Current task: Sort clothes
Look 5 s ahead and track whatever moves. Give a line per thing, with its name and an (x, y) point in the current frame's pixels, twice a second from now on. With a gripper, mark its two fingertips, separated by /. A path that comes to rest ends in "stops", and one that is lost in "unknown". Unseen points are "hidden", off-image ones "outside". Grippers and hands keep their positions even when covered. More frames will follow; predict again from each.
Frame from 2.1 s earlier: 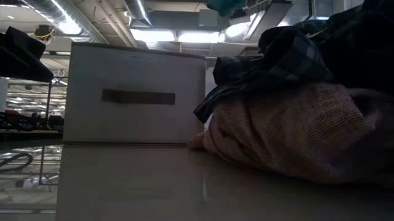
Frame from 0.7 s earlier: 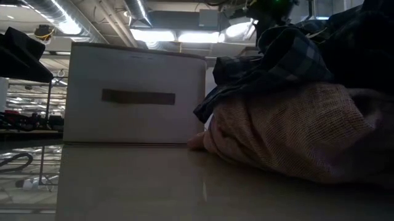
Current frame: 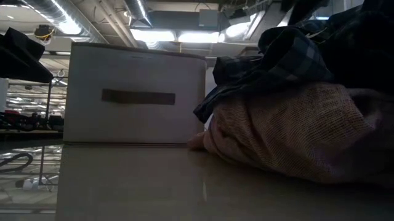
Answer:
dark plaid shirt: (317, 58) (317, 59) (316, 73) (313, 90) (316, 83) (320, 68) (320, 57) (328, 43) (322, 41) (309, 46) (312, 63)
pink woven shirt: (302, 132) (302, 133) (301, 142) (299, 152) (298, 147) (281, 125) (255, 116) (267, 124) (271, 126) stops
white cloth: hidden hidden hidden hidden hidden hidden hidden (387, 117) (382, 110) (378, 106) (378, 108)
robot's right gripper: (283, 16)/(291, 31) (303, 36)/(306, 55) (291, 38)/(284, 70) (295, 94)/(275, 106) (283, 109)/(280, 109) (263, 60)/(263, 60) outside outside outside outside (265, 34)/(265, 34)

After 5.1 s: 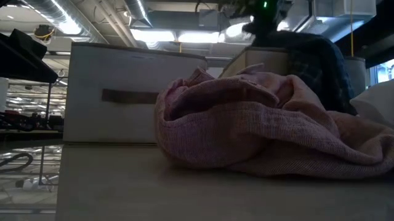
dark plaid shirt: (314, 66) (316, 72) (316, 72) (316, 72) (316, 72) (316, 72) (316, 72) (315, 72) (310, 65) (302, 56) (309, 57)
white cloth: (378, 109) (378, 109) (378, 109) (378, 109) (378, 109) (378, 109) (378, 109) (378, 109) (376, 106) (372, 101) hidden
robot's right gripper: (263, 48)/(263, 47) (257, 92)/(258, 92) (251, 85)/(258, 83) (245, 32)/(255, 33) (273, 4)/(282, 9) (331, 42)/(338, 45) (345, 86)/(348, 86) (304, 72)/(315, 77) (301, 87)/(307, 88) (288, 41)/(288, 41) outside

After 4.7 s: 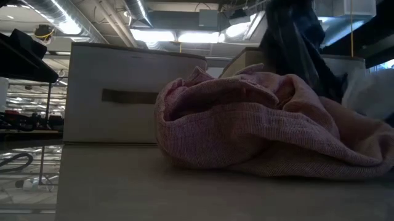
dark plaid shirt: (299, 52) (316, 61) (314, 60) (298, 54) (282, 47) (276, 48) (276, 53) (276, 53) (276, 53) (273, 52) (270, 50)
white cloth: (371, 99) hidden hidden hidden (362, 142) stops
robot's right gripper: (281, 11)/(281, 11) outside outside outside outside (266, 54)/(267, 54) (251, 92)/(251, 91) (248, 93)/(253, 93) (235, 51)/(244, 54) (246, 58)/(252, 60) (245, 95)/(252, 95)

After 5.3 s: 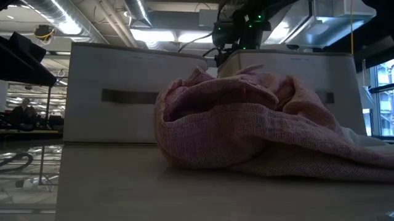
white cloth: (362, 142) (362, 142) (362, 142) (362, 142) (362, 142) (362, 142) (362, 142) (362, 142) (362, 142) (338, 115) (308, 81)
robot's right gripper: (237, 106)/(244, 108) (241, 70)/(249, 74) (259, 69)/(268, 65) (260, 117)/(269, 115) (261, 114)/(270, 113) (261, 38)/(268, 46) (311, 0)/(309, 22) (363, 93)/(357, 97) (349, 130)/(346, 125) (344, 136)/(344, 136) (328, 94)/(327, 94)

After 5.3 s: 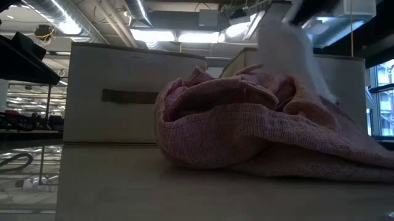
white cloth: (291, 60) (233, 36) (175, 11) (178, 22) (172, 42) hidden hidden hidden hidden hidden hidden
robot's right gripper: (295, 31)/(295, 31) outside outside outside (181, 28)/(181, 28) (179, 47)/(181, 48) (183, 25)/(192, 32) outside (287, 0)/(287, 21) (323, 66)/(324, 77) (329, 80)/(332, 88)

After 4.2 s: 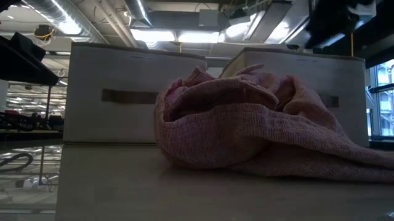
pink woven shirt: (265, 127) (265, 127) (265, 127) (265, 127) (265, 127) (245, 129) (211, 132) (185, 135) (185, 135) (188, 134) (195, 136)
robot's left gripper: (56, 82)/(41, 77) (57, 82)/(42, 77) (57, 82)/(42, 78) (57, 82)/(41, 78) (56, 82)/(41, 78) (57, 82)/(42, 78) (71, 81)/(61, 77) (130, 66)/(129, 61) (184, 37)/(181, 13) (125, 78)/(114, 56) (142, 115)/(131, 104)
robot's right gripper: (306, 31)/(306, 48) (328, 75)/(330, 85) (327, 80)/(330, 87) (322, 78)/(326, 85) (325, 95)/(329, 99) (286, 107)/(294, 111) (236, 16)/(230, 55) (302, 67)/(292, 76) (318, 140)/(309, 136) (338, 119)/(310, 121) (258, 30)/(241, 47)

